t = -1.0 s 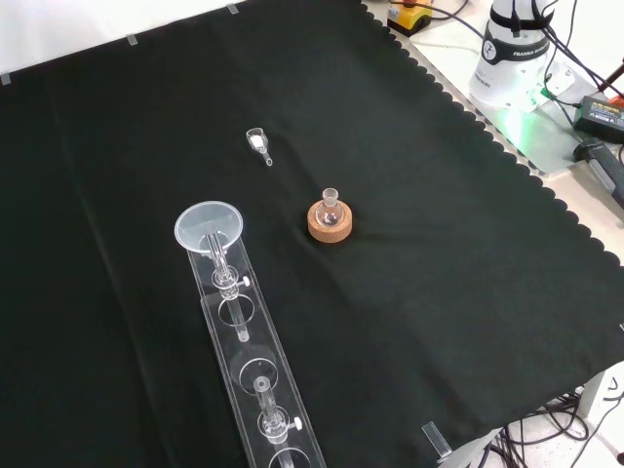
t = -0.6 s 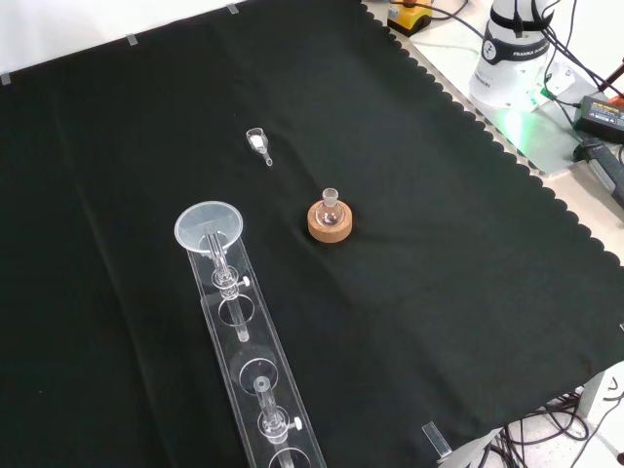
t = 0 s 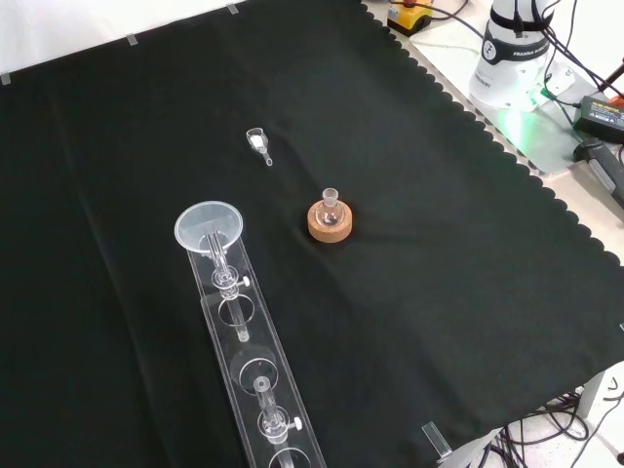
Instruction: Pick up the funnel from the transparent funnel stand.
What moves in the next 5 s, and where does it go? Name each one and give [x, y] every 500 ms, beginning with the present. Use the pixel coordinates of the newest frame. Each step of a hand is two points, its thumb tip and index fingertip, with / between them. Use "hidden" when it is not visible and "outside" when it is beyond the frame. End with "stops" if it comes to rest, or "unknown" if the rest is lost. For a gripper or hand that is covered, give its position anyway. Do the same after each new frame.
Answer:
five-fingered robot hand: outside outside [292, 38]/[185, 3] [271, 117]/[158, 93] [276, 184]/[162, 174] [276, 216]/[166, 212] [257, 233]/[154, 233] [257, 244]/[157, 242] [260, 254]/[160, 251] [260, 260]/[162, 256] [259, 256]/[166, 244]

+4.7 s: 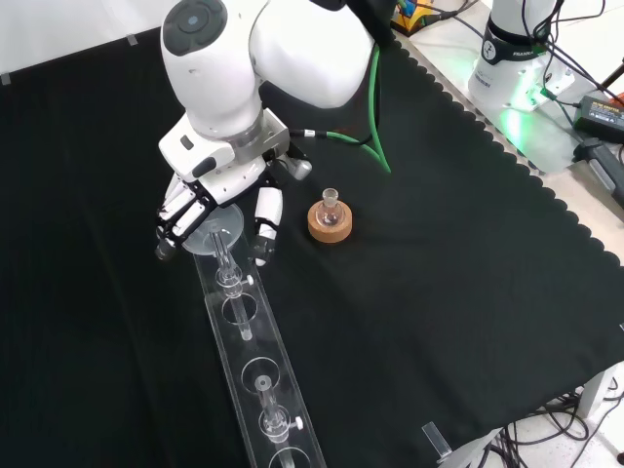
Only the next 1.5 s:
translucent plastic funnel: [212, 233] [219, 218] [226, 204] [233, 189]
glass separatory funnel with stopcock: [231, 284] [236, 282] [240, 280] [245, 278]
five-fingered robot hand: [259, 262]/[163, 256] [259, 251]/[169, 236] [259, 240]/[175, 216] [259, 229]/[180, 196]

